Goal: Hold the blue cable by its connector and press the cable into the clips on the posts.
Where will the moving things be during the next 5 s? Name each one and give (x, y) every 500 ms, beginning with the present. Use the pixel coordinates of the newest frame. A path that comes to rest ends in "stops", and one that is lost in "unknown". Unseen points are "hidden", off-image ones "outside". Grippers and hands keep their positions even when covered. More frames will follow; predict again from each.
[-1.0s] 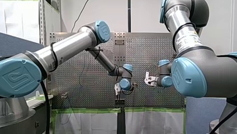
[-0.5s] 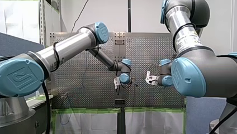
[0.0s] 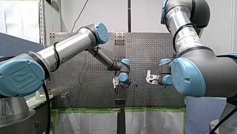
robot's left gripper: (129, 81) (127, 82) (127, 84) (129, 86) (133, 85) (136, 86) (138, 86) (138, 85) (138, 85) (138, 83) (133, 74)

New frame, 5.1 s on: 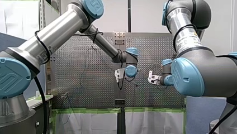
robot's left gripper: (132, 72) (129, 66) (126, 61) (121, 56) (116, 53) (113, 60) (109, 78) (108, 82) stops
robot's right gripper: (154, 81) (155, 82) (155, 82) (155, 82) (158, 77) (159, 67) (160, 63) stops

